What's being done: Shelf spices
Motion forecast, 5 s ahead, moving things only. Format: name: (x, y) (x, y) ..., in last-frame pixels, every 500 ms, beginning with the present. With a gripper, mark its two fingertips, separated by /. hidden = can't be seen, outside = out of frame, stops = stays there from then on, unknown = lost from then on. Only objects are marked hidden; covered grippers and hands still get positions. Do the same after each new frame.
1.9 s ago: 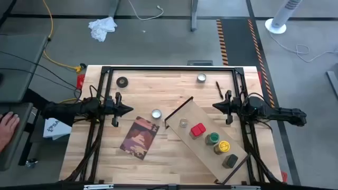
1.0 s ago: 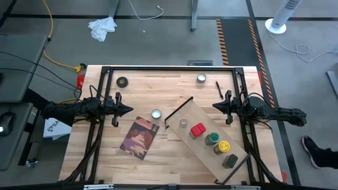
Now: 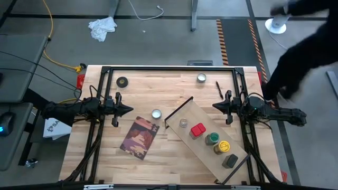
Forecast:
wooden shelf with black frame: (206, 139) (206, 139) (206, 139) (206, 139) (206, 139) (206, 139) (206, 139) (206, 139) (206, 139) (201, 135) (189, 126)
black spice tin: (230, 161) (230, 161) (230, 161) (230, 161) (230, 161) (230, 161) (230, 161) (230, 161) (229, 161) (226, 155) (215, 141)
yellow-lidded spice jar: (222, 147) (222, 147) (222, 147) (222, 147) (222, 147) (222, 147) (222, 147) (222, 147) (221, 147) (217, 143) (206, 131)
green-lidded spice jar: (212, 139) (212, 139) (212, 139) (212, 139) (212, 139) (212, 139) (212, 139) (212, 139) (212, 139) (208, 134) (196, 123)
red-lidded spice tin: (198, 131) (198, 131) (198, 131) (198, 131) (198, 131) (198, 131) (198, 131) (198, 131) (198, 131) (193, 127) (180, 118)
small clear glass jar: (183, 123) (183, 123) (183, 123) (183, 123) (183, 123) (183, 123) (183, 123) (183, 123) (183, 123) (179, 120) (167, 113)
robot's left gripper: (133, 109)/(133, 110) (133, 109)/(133, 110) (133, 109)/(133, 110) (133, 109)/(133, 110) (133, 109)/(133, 110) (132, 107)/(132, 107) (125, 95)/(125, 95) (148, 91)/(148, 91) (148, 83)/(148, 83) (147, 80)/(147, 80) (147, 88)/(147, 88)
robot's right gripper: (212, 105)/(212, 105) (212, 105)/(212, 105) (212, 105)/(212, 105) (242, 75)/(242, 75) (238, 85)/(238, 85) (219, 75)/(219, 75) (218, 111)/(218, 111) (257, 146)/(257, 146) (257, 173)/(257, 173) (242, 159)/(242, 159) (228, 136)/(228, 136)

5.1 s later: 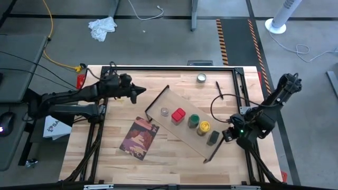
wooden shelf with black frame: (186, 123) (181, 117) (180, 114) (180, 111) (182, 110) (186, 110) (190, 110) stops
black spice tin: (213, 138) (208, 129) (207, 121) (206, 113) (207, 109) (214, 109) (219, 110) stops
yellow-lidded spice jar: (203, 128) (197, 120) (197, 114) (197, 108) (200, 104) (206, 105) (211, 106) stops
green-lidded spice jar: (193, 121) (187, 114) (186, 110) (186, 106) (188, 104) (195, 104) (201, 104) stops
red-lidded spice tin: (178, 116) (172, 111) (171, 110) (170, 109) (173, 108) (179, 109) (184, 109) stops
small clear glass jar: (165, 112) (158, 108) (157, 109) (156, 111) (159, 112) (167, 112) (175, 111) stops
purple illustrated book: (139, 138) (139, 139) (138, 143) (137, 148) (137, 150) stops
robot's left gripper: (146, 90)/(146, 90) (143, 101)/(143, 101) (144, 113)/(145, 113) (144, 117)/(144, 117) (144, 112)/(144, 112) (146, 98)/(146, 99) (145, 92)/(146, 95) (164, 90)/(164, 95) (162, 82)/(163, 88) (146, 72)/(149, 78) (145, 71)/(148, 78)
robot's right gripper: (226, 134)/(226, 134) (220, 123)/(220, 123) (218, 111)/(218, 111) (216, 104)/(216, 104) (219, 100)/(219, 100) (226, 95)/(226, 95) (225, 94)/(226, 93) (230, 80)/(233, 78) (221, 108)/(222, 104) (220, 108)/(225, 105) (216, 110)/(222, 109)

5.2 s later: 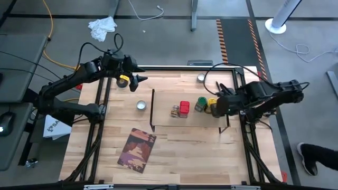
black spice tin: (219, 110) (219, 110) (218, 110) (217, 110) (217, 110) hidden hidden hidden (217, 153) stops
robot's right gripper: (217, 114)/(222, 113) (219, 110)/(225, 109) (215, 107)/(225, 106) (214, 107)/(224, 106) (213, 108)/(220, 107) (215, 117)/(218, 115) (218, 148)/(221, 144) (214, 153)/(219, 149) (220, 144)/(226, 136) (206, 108)/(212, 99) (204, 96)/(214, 90)

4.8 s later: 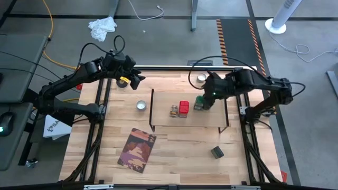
yellow-lidded spice jar: (209, 102) (209, 102) (210, 103) (210, 102) (210, 101) hidden hidden hidden hidden (229, 150) (229, 150)
robot's right gripper: (204, 98)/(213, 90) (204, 94)/(214, 91) (206, 101)/(216, 98) (208, 105)/(218, 102) (208, 107)/(215, 104) (227, 146)/(234, 142) (230, 150)/(238, 148) (226, 151)/(235, 148) (227, 151)/(236, 148) (222, 142)/(230, 139) (196, 98)/(204, 94)

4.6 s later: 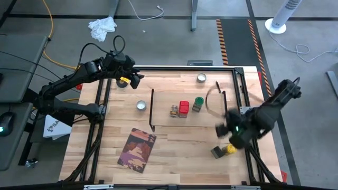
green-lidded spice jar: (198, 104) (198, 104) (198, 104) hidden hidden hidden hidden (219, 131) hidden hidden hidden
robot's left gripper: (140, 71)/(144, 76) (140, 72)/(144, 77) (140, 75)/(144, 80) (140, 76)/(144, 81) (140, 76)/(144, 81) (140, 76)/(144, 82) (140, 76)/(144, 82) (144, 69)/(148, 74) (151, 73)/(154, 80) (153, 76)/(155, 83) (157, 74)/(158, 80)
robot's right gripper: (215, 126)/(223, 125) (196, 98)/(203, 93) (197, 103)/(203, 96) (199, 107)/(204, 100) (194, 108)/(198, 99) (192, 107)/(193, 98) (200, 110)/(202, 104) (217, 129)/(220, 123) (221, 158)/(225, 152) (204, 168)/(210, 164) (200, 164)/(205, 159)

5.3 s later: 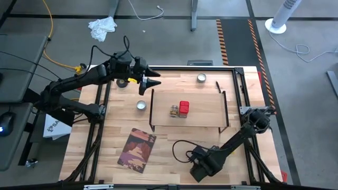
robot's left gripper: (160, 76)/(161, 83) (161, 80)/(161, 89) (169, 98)/(167, 106) (175, 102)/(175, 104) (176, 109)/(176, 109) (188, 115)/(188, 115) (171, 96)/(171, 96) (153, 74)/(153, 74) (153, 77)/(153, 77) (153, 78)/(153, 78) (157, 81)/(157, 81)
robot's right gripper: (199, 166)/(207, 157) (200, 149)/(208, 139) (184, 119)/(195, 113) (194, 101)/(205, 96) (199, 102)/(210, 97) (199, 103)/(210, 98) (196, 103)/(207, 98) (182, 106)/(192, 100) (185, 110)/(195, 102) (183, 114)/(191, 106) (188, 127)/(193, 122)

